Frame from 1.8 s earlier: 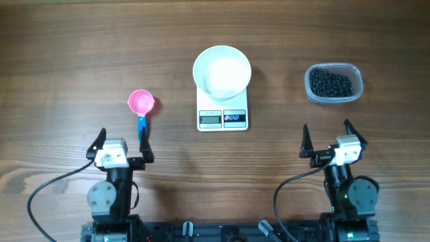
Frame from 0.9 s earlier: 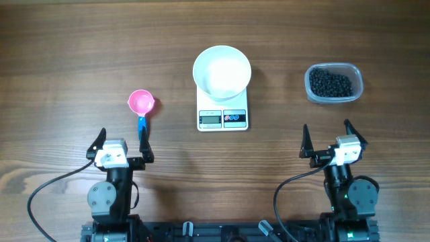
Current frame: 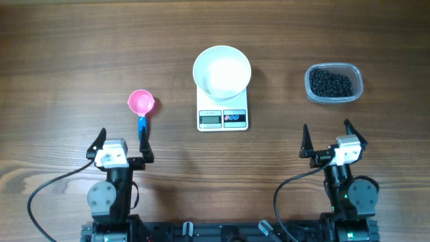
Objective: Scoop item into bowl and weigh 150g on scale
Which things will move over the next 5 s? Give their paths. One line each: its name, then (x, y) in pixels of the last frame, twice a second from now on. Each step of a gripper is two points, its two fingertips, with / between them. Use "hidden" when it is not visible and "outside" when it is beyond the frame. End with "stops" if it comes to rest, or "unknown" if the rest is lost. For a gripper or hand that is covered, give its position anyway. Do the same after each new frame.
left gripper: (103, 128)/(144, 127) (103, 128)/(144, 127) (103, 128)/(144, 127) (108, 125)/(148, 127) (119, 117)/(161, 130) (123, 85)/(164, 101) (138, 72)/(173, 88) (142, 71)/(175, 86) stops

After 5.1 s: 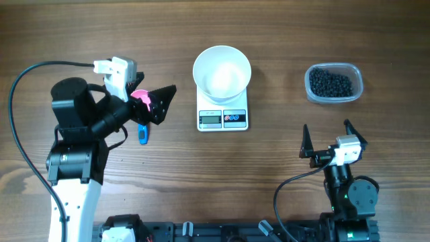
pink scoop with blue handle: (142, 112) (142, 112) (142, 112) (142, 112) (142, 112) (142, 112) (142, 112) (143, 111) (146, 110) (152, 105) (157, 83)
left gripper: (143, 73)/(176, 85) (139, 83)/(157, 86) (124, 83)/(138, 103) (115, 94)/(131, 110) (127, 99)/(140, 116) (146, 105)/(155, 123) (150, 112)/(158, 126) (154, 116)/(161, 128) (154, 118)/(160, 129) (156, 117)/(161, 126) (165, 103)/(169, 109)

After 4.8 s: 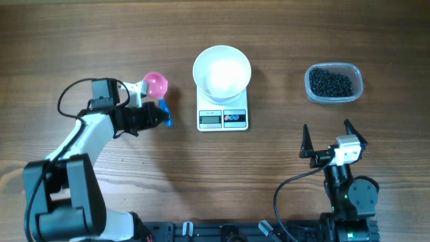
pink scoop with blue handle: (158, 93) (155, 63) (152, 35) (161, 30) (177, 26) (186, 25) (190, 25) (193, 24) (195, 25) stops
left gripper: (163, 112)/(167, 118) (169, 87)/(172, 91) (175, 63)/(177, 66) (185, 57)/(187, 60) (204, 52)/(206, 56) (214, 49)/(216, 53) (218, 47)/(220, 51) (223, 45)/(225, 49) (225, 47)/(227, 51) stops
right gripper: (305, 124)/(347, 119) (302, 124)/(344, 118) (301, 125)/(341, 117) (321, 120)/(351, 111) (318, 86)/(329, 76) (293, 68)/(295, 59) (262, 65)/(262, 57) (233, 62)/(232, 56) stops

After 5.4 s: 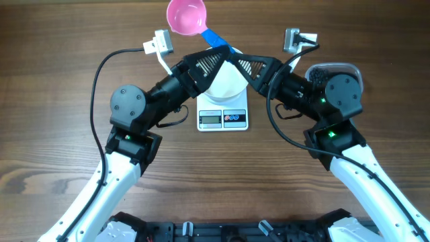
pink scoop with blue handle: (198, 26) (198, 26) (196, 28) (192, 30) (192, 28) (192, 28) (197, 29) (198, 30) (200, 31) (201, 31) (213, 24)
left gripper: (228, 46)/(230, 51) (212, 39)/(214, 43) (209, 38)/(212, 42) (212, 40)/(215, 44) (211, 39)/(214, 43) (211, 38)/(214, 43) (216, 40)/(218, 45) (217, 40)/(220, 45) (220, 41)/(223, 46) stops
right gripper: (230, 60)/(228, 55) (229, 59)/(223, 50) (227, 61)/(222, 52) (226, 65)/(224, 59) (226, 64)/(224, 58) (226, 63)/(228, 54) (224, 61)/(225, 54) (223, 60)/(224, 54) (224, 60)/(225, 53) (224, 59)/(226, 52) (233, 52)/(237, 47)

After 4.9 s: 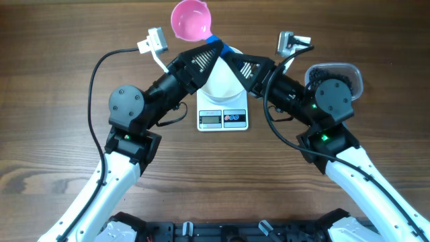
pink scoop with blue handle: (202, 30) (257, 1) (306, 43) (307, 70) (315, 62) (335, 50) (354, 34) (348, 26) stops
left gripper: (220, 40)/(223, 45) (229, 56)/(232, 61) (204, 73)/(208, 79) (198, 81)/(202, 85) (198, 81)/(202, 85) (198, 81)/(202, 85) (198, 81)/(202, 85) (199, 83)/(202, 88) (206, 91)/(208, 96) (216, 99)/(218, 104) (222, 102)/(225, 107)
right gripper: (222, 57)/(226, 52) (274, 32)/(277, 27) (315, 69)/(320, 64) (314, 89)/(320, 84) (320, 83)/(326, 77) (336, 72)/(342, 67) (352, 57)/(358, 54) (347, 49)/(354, 46) stops

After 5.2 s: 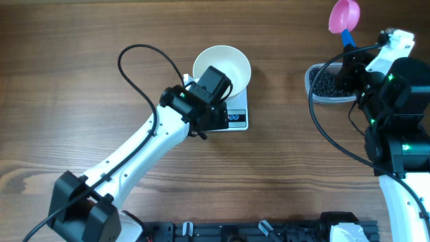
left gripper: (225, 104)/(227, 108) (230, 109)/(232, 113) (232, 113)/(234, 116) (234, 114)/(236, 118) stops

